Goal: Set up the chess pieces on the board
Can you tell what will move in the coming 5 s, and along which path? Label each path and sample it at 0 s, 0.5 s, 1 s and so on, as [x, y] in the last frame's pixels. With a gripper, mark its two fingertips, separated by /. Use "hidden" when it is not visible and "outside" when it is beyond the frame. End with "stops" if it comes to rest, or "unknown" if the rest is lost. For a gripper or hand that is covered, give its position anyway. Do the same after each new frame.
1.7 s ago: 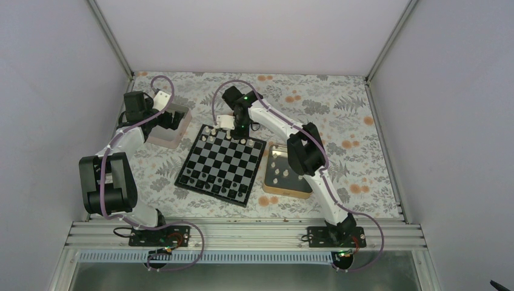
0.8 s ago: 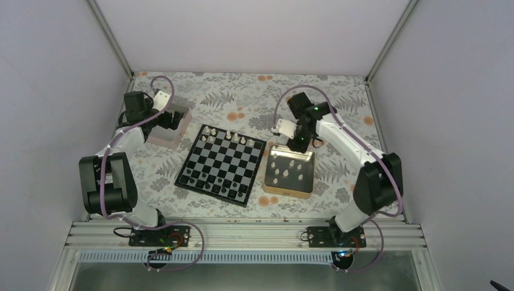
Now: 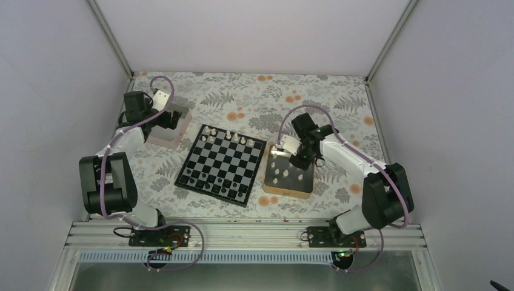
robot's left gripper: [160, 103]/[181, 113] [160, 103]/[181, 113] [160, 102]/[181, 113] [160, 103]/[181, 113] [160, 103]/[181, 113] [160, 103]/[181, 113] [160, 103]/[181, 113] [160, 103]/[181, 113] [160, 103]/[181, 113] [160, 103]/[181, 114] [207, 87]/[221, 107]
robot's right gripper: [294, 164]/[298, 157] [294, 166]/[297, 159] [291, 164]/[295, 157] [291, 158]/[292, 156] [286, 129]/[287, 127] [265, 135]/[266, 134] [259, 142]/[259, 140] [257, 145]/[258, 143] [257, 146]/[258, 141] [268, 135]/[270, 129] [306, 121]/[314, 114]

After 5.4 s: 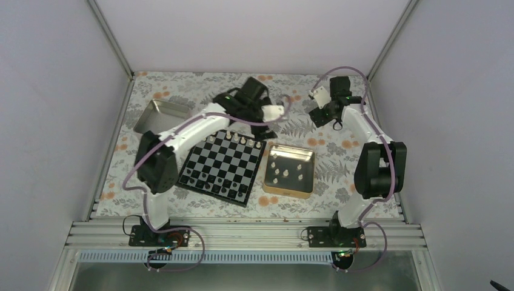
robot's left gripper: [273, 112]/[275, 137] [295, 157]/[292, 174] [291, 168]/[289, 177] [289, 174]/[288, 176] [290, 172]/[289, 173] [283, 152]/[283, 153] [238, 107]/[238, 108] [222, 116]/[223, 117] [223, 123]/[224, 124] [223, 130]/[223, 131] [224, 131]/[224, 132]

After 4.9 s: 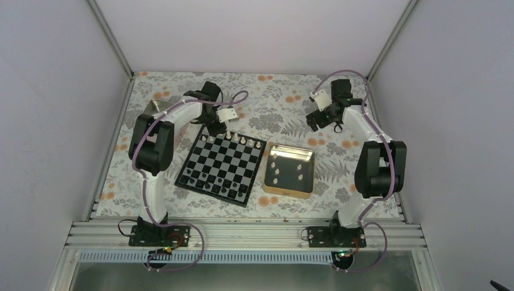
robot's left gripper: [224, 131]/[224, 132] [224, 131]/[224, 132] [224, 131]/[224, 132] [223, 132]/[224, 134] [222, 131]/[224, 135] [223, 114]/[225, 118] [257, 119]/[258, 127] [276, 155]/[275, 164] [283, 165]/[281, 174] [279, 169]/[277, 177] [279, 170]/[278, 173]

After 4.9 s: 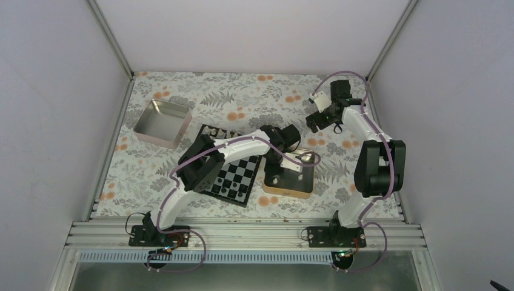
robot's left gripper: [279, 170]/[278, 173] [276, 164]/[276, 167] [254, 139]/[254, 142] [230, 141]/[230, 143] [220, 138]/[221, 140] [218, 139]/[219, 142] [219, 139]/[220, 142] [219, 139]/[220, 143] [219, 133]/[220, 137] [254, 126]/[255, 130] [274, 153]/[273, 157]

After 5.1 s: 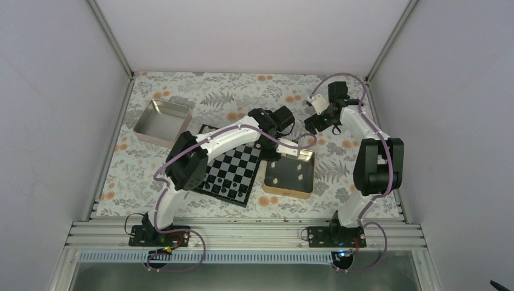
robot's left gripper: [276, 156]/[276, 160] [274, 162]/[274, 166] [275, 164]/[274, 168] [274, 163]/[273, 167] [275, 165]/[274, 167] [275, 160]/[274, 165] [272, 162]/[271, 167] [272, 164]/[271, 165] [275, 158]/[275, 159] [251, 137]/[250, 138] [223, 138]/[223, 139]

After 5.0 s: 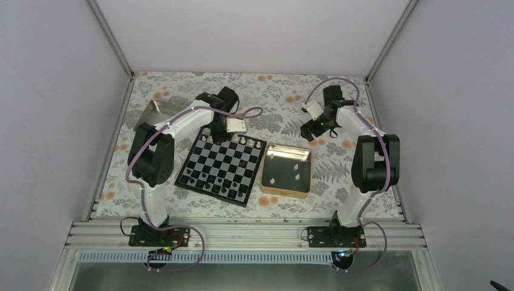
robot's left gripper: [223, 138]/[224, 139] [227, 139]/[227, 140] [227, 141]/[227, 142] [226, 141]/[226, 143] [226, 135]/[226, 141] [236, 100]/[240, 119] [197, 75]/[212, 95] [163, 66]/[185, 79] [156, 69]/[178, 81] stops
robot's right gripper: [302, 135]/[319, 124] [302, 136]/[319, 124] [302, 136]/[319, 125] [302, 136]/[319, 125] [302, 136]/[319, 125] [298, 139]/[313, 126] [279, 150]/[286, 137] [272, 164]/[277, 154] [270, 162]/[274, 153] [270, 160]/[274, 153] [271, 156]/[272, 155]

